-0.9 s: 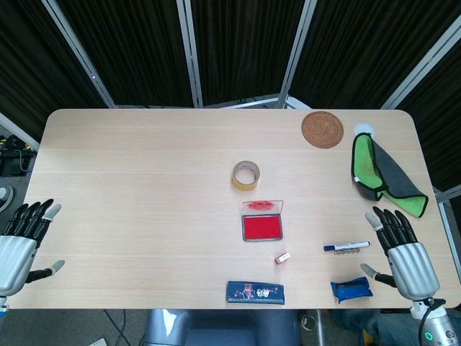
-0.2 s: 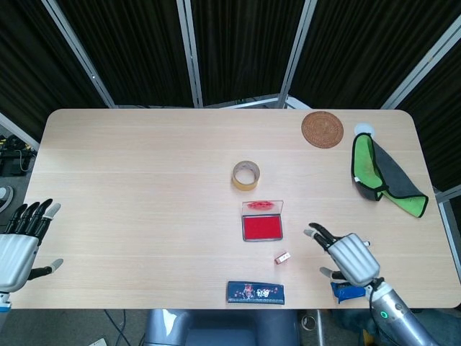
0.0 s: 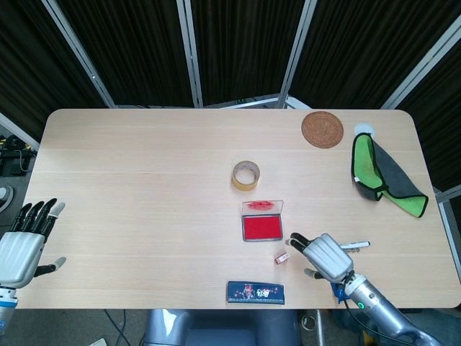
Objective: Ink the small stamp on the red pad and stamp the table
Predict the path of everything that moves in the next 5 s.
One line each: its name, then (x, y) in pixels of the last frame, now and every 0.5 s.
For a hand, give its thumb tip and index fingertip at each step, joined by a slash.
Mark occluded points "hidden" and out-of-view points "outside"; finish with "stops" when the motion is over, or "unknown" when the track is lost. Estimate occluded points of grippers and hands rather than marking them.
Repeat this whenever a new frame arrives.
small white and red stamp: (282, 258) (282, 258) (282, 258) (283, 259) (282, 257) (275, 240) (271, 230) (268, 225) (267, 227) (267, 227) (271, 224)
right robot hand: (305, 271)/(287, 242) (292, 266)/(276, 247) (291, 265)/(276, 255) (288, 263)/(276, 256) (285, 260)/(277, 251) (279, 242)/(274, 232) (274, 233)/(269, 223) (271, 228)/(266, 219) (269, 230)/(264, 221) (270, 230)/(264, 221) (274, 228)/(269, 218)

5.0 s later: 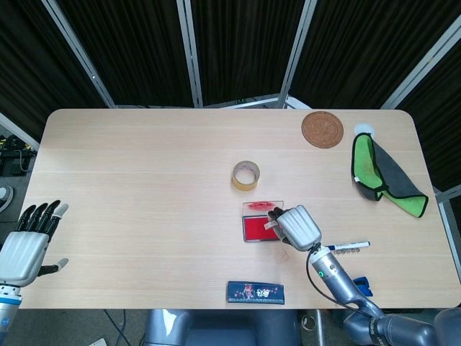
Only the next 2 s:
small white and red stamp: (271, 224) (278, 243) (279, 248) (282, 251) (284, 252)
right robot hand: (274, 228)/(269, 218) (283, 246)/(277, 237) (284, 251)/(276, 243) (287, 254)/(279, 245) (289, 257)/(279, 246)

